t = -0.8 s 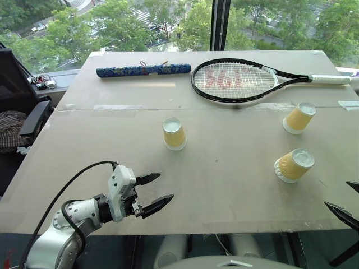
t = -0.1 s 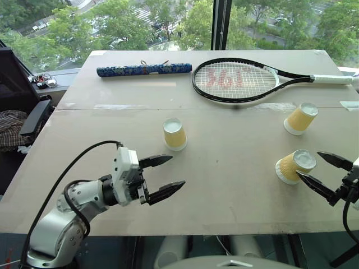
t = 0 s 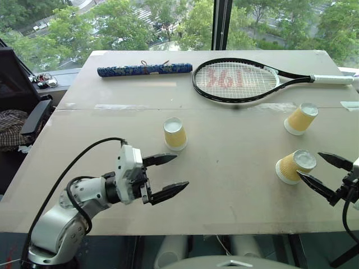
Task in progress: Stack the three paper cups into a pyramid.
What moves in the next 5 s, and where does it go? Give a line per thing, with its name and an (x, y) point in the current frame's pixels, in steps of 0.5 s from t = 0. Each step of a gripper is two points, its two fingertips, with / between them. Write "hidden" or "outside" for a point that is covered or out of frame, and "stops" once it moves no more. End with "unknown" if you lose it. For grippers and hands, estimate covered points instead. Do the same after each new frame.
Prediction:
yellow paper cup: (294, 166) (282, 158) (249, 139) (225, 133) (222, 134) (222, 134) (222, 134) (222, 134) (220, 134) (219, 134) (222, 134)
yellow paper cup: (300, 118) (297, 117) (298, 117) (298, 116) (297, 116) (299, 115) (280, 119) (248, 129) (245, 134) (243, 138) (246, 140)
left gripper: (177, 156)/(189, 182) (174, 158)/(187, 183) (167, 163)/(179, 188) (161, 163)/(175, 186) (164, 154)/(179, 178) (166, 150)/(182, 175) (168, 151)/(183, 176) (166, 154)/(182, 178) (165, 154)/(180, 177) (159, 152)/(175, 173) (151, 134)/(168, 149)
right gripper: (317, 153)/(296, 171) (297, 145)/(280, 159) (257, 126)/(244, 140) (228, 120)/(219, 139) (266, 93)/(248, 114) (294, 97)/(279, 108) (284, 104)/(272, 113) (253, 113)/(239, 129) (248, 118)/(233, 138) (246, 118)/(230, 142) (268, 125)/(256, 154)

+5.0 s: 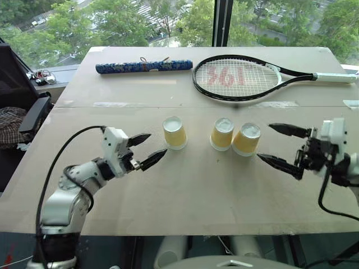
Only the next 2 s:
yellow paper cup: (175, 133) (174, 134) (208, 116) (236, 111) (241, 114)
left gripper: (151, 134)/(168, 149) (170, 123)/(185, 135) (208, 106)/(219, 117) (238, 103)/(247, 113) (243, 101)/(253, 117)
right gripper: (268, 125)/(256, 154) (264, 146)/(254, 181) (292, 147)/(274, 175) (314, 151)/(292, 174) (317, 152)/(293, 175)

